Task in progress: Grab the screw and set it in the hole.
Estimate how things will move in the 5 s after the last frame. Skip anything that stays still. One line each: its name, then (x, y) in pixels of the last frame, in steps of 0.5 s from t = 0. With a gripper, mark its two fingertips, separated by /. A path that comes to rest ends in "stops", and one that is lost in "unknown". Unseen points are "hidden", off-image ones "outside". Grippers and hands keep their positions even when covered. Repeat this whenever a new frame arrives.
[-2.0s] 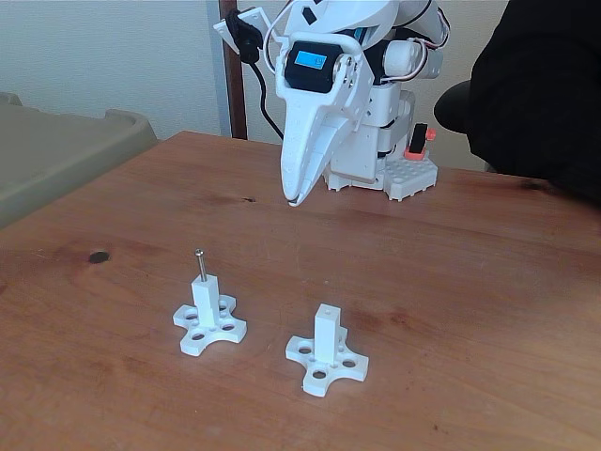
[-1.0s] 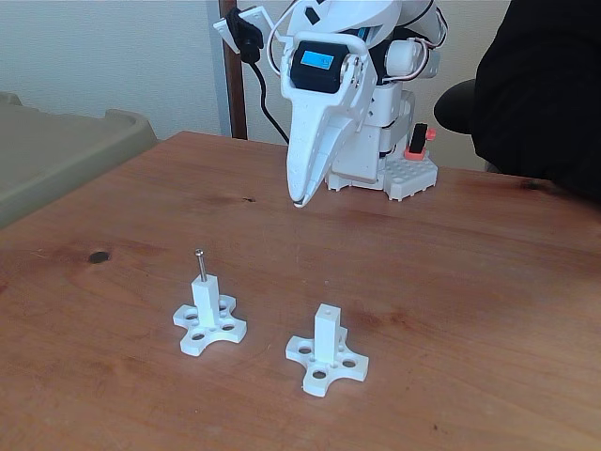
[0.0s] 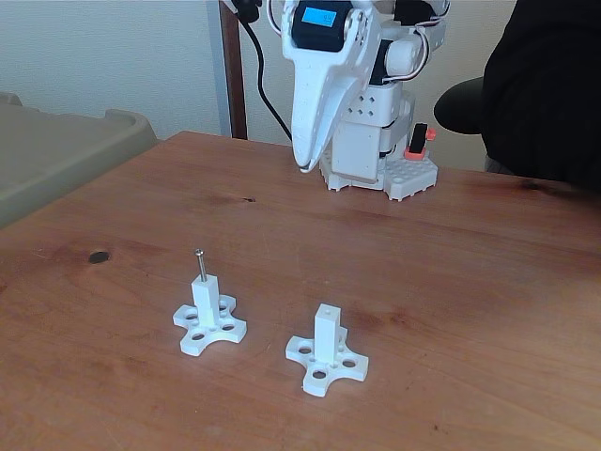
gripper: (303, 167)/(303, 167) (295, 156)/(295, 156) (276, 150)/(276, 150) (232, 176)/(232, 176) (204, 196)/(204, 196) (203, 203)/(186, 209) (212, 227)/(189, 238) (209, 236)/(186, 247) (208, 255)/(185, 268) (210, 259)/(187, 272) (205, 265)/(182, 279)

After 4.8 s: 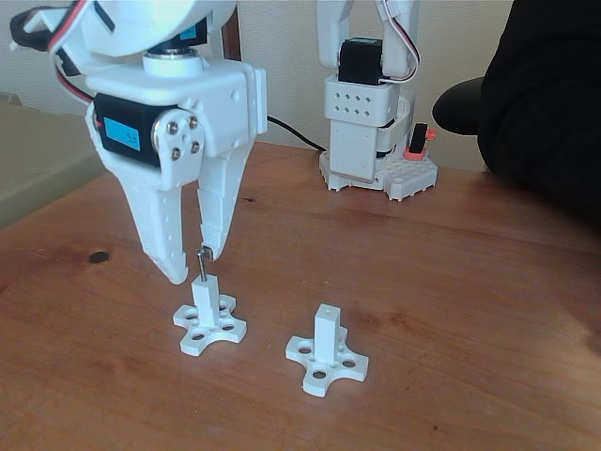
silver screw: (202, 266) (202, 266) (202, 266) (202, 266) (202, 266) (202, 265) (206, 262) (218, 257) (241, 256) (283, 257) (316, 259)
gripper: (206, 265)/(183, 279) (205, 265)/(182, 279) (204, 272)/(182, 286) (202, 272)/(190, 280) (201, 271)/(198, 273) (198, 273)/(196, 274) (200, 264)/(197, 266) (219, 265)/(217, 266) (238, 256)/(236, 257) (287, 257)/(286, 258) (321, 262)/(320, 264)

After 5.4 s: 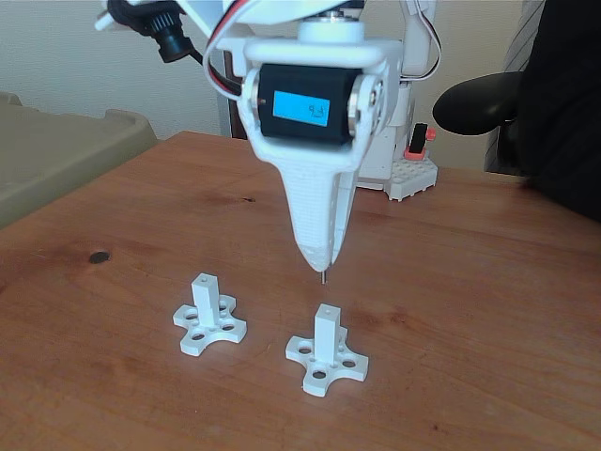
silver screw: (324, 267) (324, 277) (327, 287) (330, 292) (328, 297) (328, 296) (329, 295) (329, 296) (329, 298) hidden hidden
gripper: (325, 267)/(323, 269) (325, 277)/(324, 279) (331, 289)/(330, 291) (331, 293)/(330, 295) (330, 301)/(329, 303) (330, 301)/(329, 303) (332, 296)/(331, 298) (331, 302)/(330, 304) (331, 305)/(330, 306) (331, 307)/(324, 319) (320, 295)/(307, 316)

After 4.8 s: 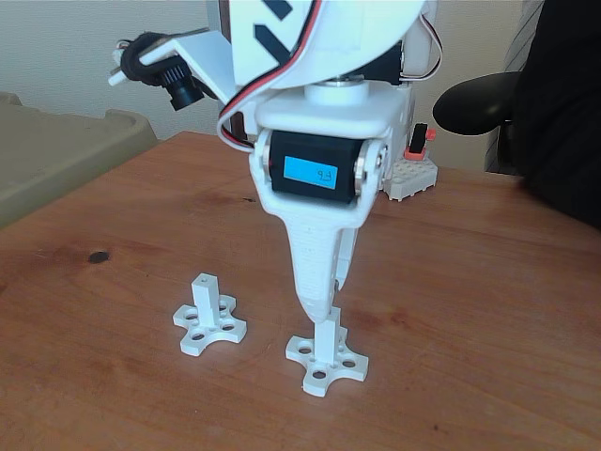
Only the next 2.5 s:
gripper: (333, 299)/(323, 318) (296, 289)/(281, 310) (281, 230)/(281, 230) (312, 205)/(312, 205) (296, 206)/(296, 206) (297, 203)/(297, 203)

